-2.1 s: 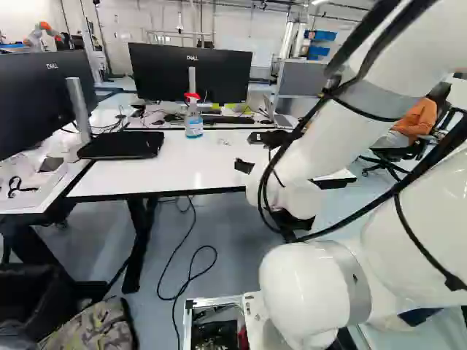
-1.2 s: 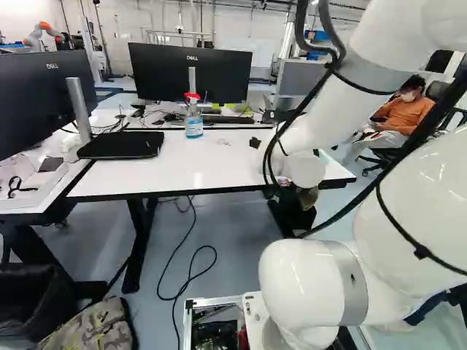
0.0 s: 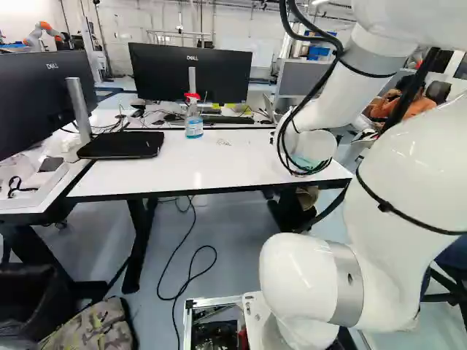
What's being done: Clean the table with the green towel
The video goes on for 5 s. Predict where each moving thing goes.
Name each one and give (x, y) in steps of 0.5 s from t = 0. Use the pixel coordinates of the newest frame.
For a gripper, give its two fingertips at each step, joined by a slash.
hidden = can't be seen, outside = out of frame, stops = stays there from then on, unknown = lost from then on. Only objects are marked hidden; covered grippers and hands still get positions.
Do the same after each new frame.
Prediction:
green towel: (309, 159) (309, 159) (309, 159) (309, 159) (309, 159) (309, 158) (307, 157) (304, 155) (298, 147) (287, 141) (278, 139)
robot's right gripper: (276, 142)/(306, 147) (284, 149)/(314, 154) (292, 149)/(321, 155) (298, 151)/(326, 157) (295, 151)/(322, 157) (295, 152)/(319, 157) (304, 155)/(308, 156) (303, 148)/(306, 149) (296, 137)/(299, 137) (286, 131)/(289, 131) (276, 128)/(279, 128)

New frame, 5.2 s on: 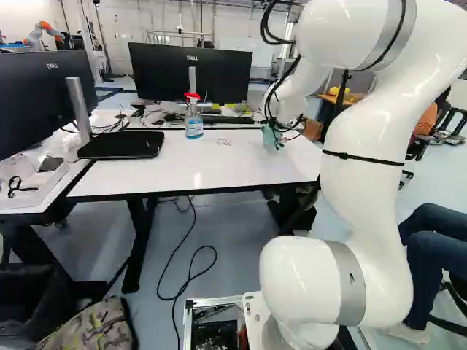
green towel: (274, 138) (265, 132) (259, 132) (256, 135) (256, 137) (255, 139) (255, 140) (255, 140) (253, 140) (251, 141) (252, 144)
robot's right gripper: (272, 127)/(274, 127) (264, 122)/(266, 122) (255, 121)/(258, 121) (253, 126)/(256, 126) (253, 132)/(255, 132) (253, 135)/(255, 135) (253, 139)/(255, 139) (253, 138)/(255, 138) (250, 137)/(253, 137) (243, 137)/(245, 137) (245, 141)/(247, 141)

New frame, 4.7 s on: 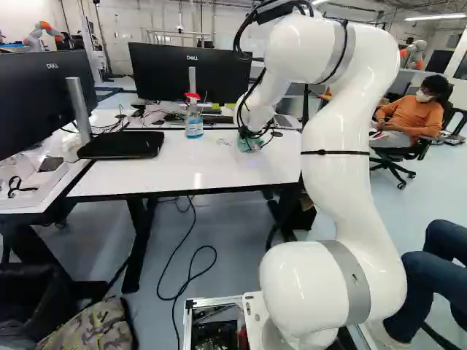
green towel: (250, 142) (254, 146) (260, 147) (263, 146) (261, 141) (257, 139) (252, 139) (251, 142) (255, 145) (261, 147) (267, 149)
robot's right gripper: (243, 138)/(245, 138) (247, 142)/(249, 142) (256, 145)/(258, 145) (262, 143)/(264, 143) (261, 139)/(263, 139) (255, 136)/(257, 136) (246, 135)/(249, 135) (245, 139)/(247, 139) (248, 143)/(250, 143) (255, 146)/(258, 146) (264, 147)/(267, 147)

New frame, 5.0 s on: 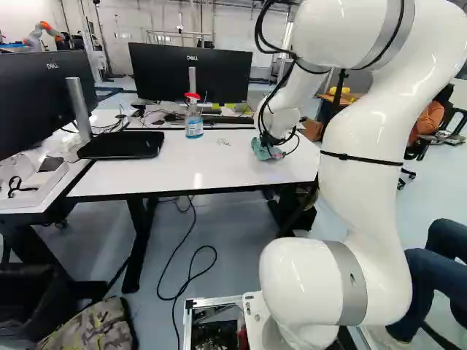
green towel: (267, 149) (271, 147) (269, 144) (264, 141) (259, 140) (257, 140) (258, 141) (258, 143) (257, 145) stops
robot's right gripper: (264, 147)/(267, 147) (270, 144)/(272, 145) (267, 140)/(270, 141) (260, 137)/(262, 138) (253, 136)/(255, 137) (253, 133)/(255, 133) (254, 135)/(256, 135) (254, 137)/(257, 137) (254, 140)/(257, 140) stops

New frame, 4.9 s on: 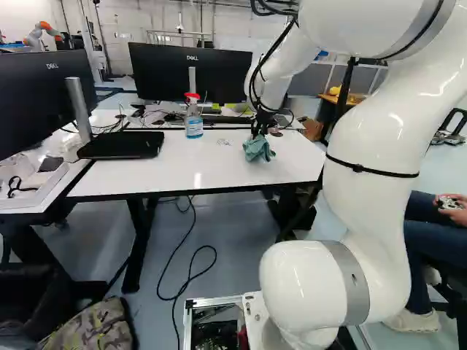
green towel: (258, 149) (258, 145) (260, 142) (259, 142) (258, 147) (258, 148) (258, 149) (258, 148) (257, 147) (255, 144) (251, 142)
robot's right gripper: (255, 141)/(257, 142) (255, 137)/(258, 137) (258, 133)/(261, 133) (257, 136)/(259, 136) (252, 142)/(254, 142) (251, 143)/(254, 143) (252, 146)/(254, 146) (252, 147)/(254, 147) (252, 145)/(255, 145) (251, 141)/(254, 141) (245, 139)/(247, 139)

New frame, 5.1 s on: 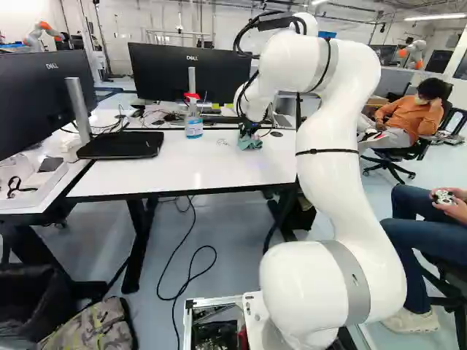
green towel: (250, 142) (248, 145) (251, 149) (258, 150) (266, 150) (265, 147) (259, 144) (252, 143) (250, 146) (254, 148) (258, 149)
robot's right gripper: (243, 139)/(245, 139) (240, 141)/(242, 141) (244, 145)/(246, 146) (253, 147)/(255, 147) (262, 147)/(264, 147) (261, 144)/(264, 144) (254, 140)/(256, 141) (245, 139)/(247, 140) (243, 142)/(246, 143) (249, 146)/(251, 146) (252, 145)/(254, 145)

